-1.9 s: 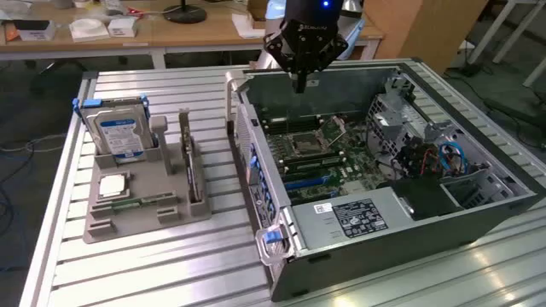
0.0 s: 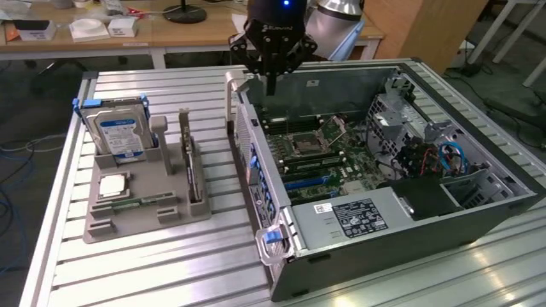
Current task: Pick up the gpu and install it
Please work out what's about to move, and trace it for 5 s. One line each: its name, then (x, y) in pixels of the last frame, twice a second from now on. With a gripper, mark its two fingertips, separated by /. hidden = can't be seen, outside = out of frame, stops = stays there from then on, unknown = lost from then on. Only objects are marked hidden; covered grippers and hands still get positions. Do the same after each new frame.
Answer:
gripper: (267, 93)/(267, 93) (255, 94)/(255, 94) (242, 96)/(242, 96) (230, 97)/(230, 97) (218, 98)/(218, 98) (205, 99)/(205, 99) (193, 100)/(193, 100) (181, 102)/(181, 102) (172, 103)/(172, 103) stops

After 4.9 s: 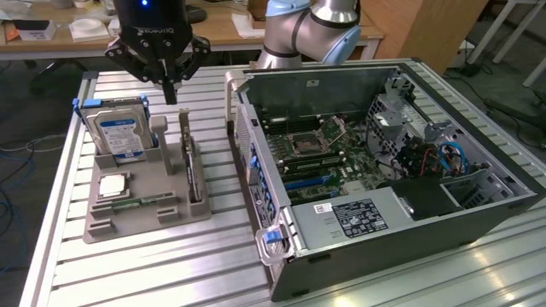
gripper: (172, 103)/(172, 103) (174, 103)/(170, 103) (181, 102)/(163, 103) (186, 101)/(156, 104) (186, 104)/(157, 108) (185, 107)/(157, 113) (185, 113)/(157, 119) (187, 118)/(159, 124) (189, 123)/(162, 129) (190, 129)/(163, 134) (191, 134)/(164, 139)

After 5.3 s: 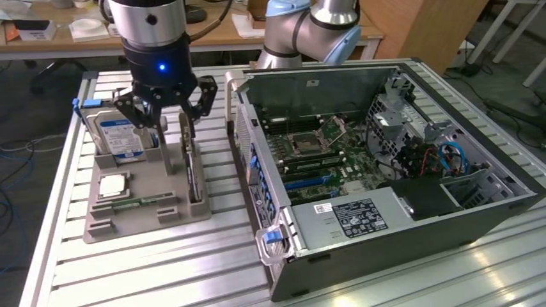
gripper: (191, 136)/(164, 142) (192, 141)/(165, 146) (192, 145)/(166, 150) (193, 149)/(167, 154) (194, 152)/(168, 157) (196, 155)/(170, 160) (199, 158)/(174, 162) (203, 161)/(178, 165) (205, 164)/(180, 168) (203, 166)/(179, 169) (204, 169)/(180, 172)

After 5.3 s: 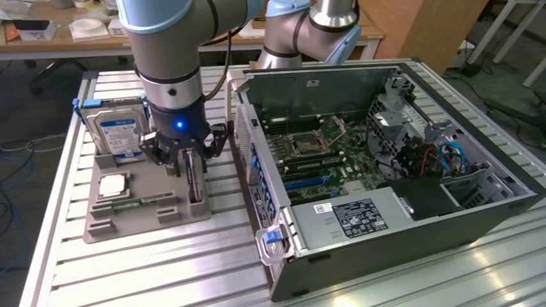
gripper: (204, 170)/(180, 174) (204, 170)/(180, 174) (204, 170)/(180, 174) (201, 171)/(184, 174) (197, 172)/(188, 173) (197, 172)/(188, 173) (197, 172)/(188, 173) (197, 171)/(188, 172) (196, 166)/(187, 168) (195, 163)/(186, 164) (195, 158)/(185, 160)

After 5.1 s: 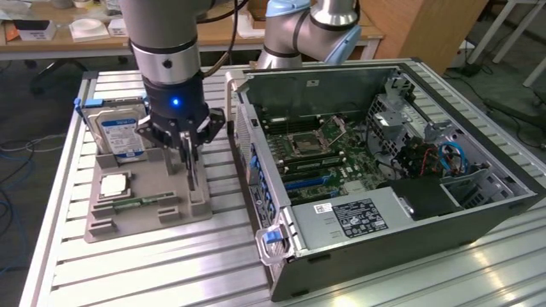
graphics card: (189, 151) (188, 147) (187, 142) (186, 138) (185, 135) (185, 132) (184, 129) (184, 121) (183, 113) (182, 104) (182, 94)
gripper: (195, 157)/(185, 159) (194, 153)/(184, 154) (194, 150)/(184, 151) (193, 144)/(183, 145) (192, 141)/(182, 142) (192, 136)/(182, 138) (191, 134)/(181, 135) (190, 126)/(180, 127) (189, 118)/(178, 119) (188, 107)/(176, 108) (186, 94)/(174, 95)

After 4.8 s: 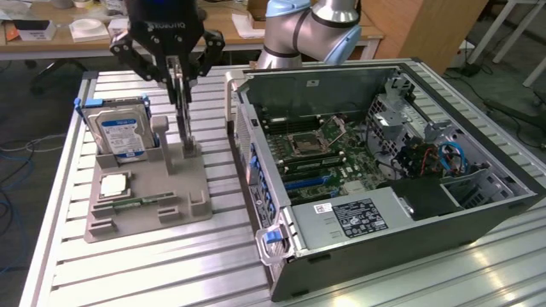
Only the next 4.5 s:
graphics card: (181, 99) (185, 86) (195, 77) (211, 74) (227, 72) (243, 71) (259, 70) (275, 68) (290, 67) (299, 67)
gripper: (187, 99)/(175, 100) (189, 87)/(178, 88) (203, 81)/(191, 81) (219, 78)/(207, 79) (234, 76)/(223, 76) (250, 73)/(239, 74) (265, 71)/(254, 72) (279, 70)/(269, 70) (293, 69)/(283, 70) (307, 68)/(297, 69)

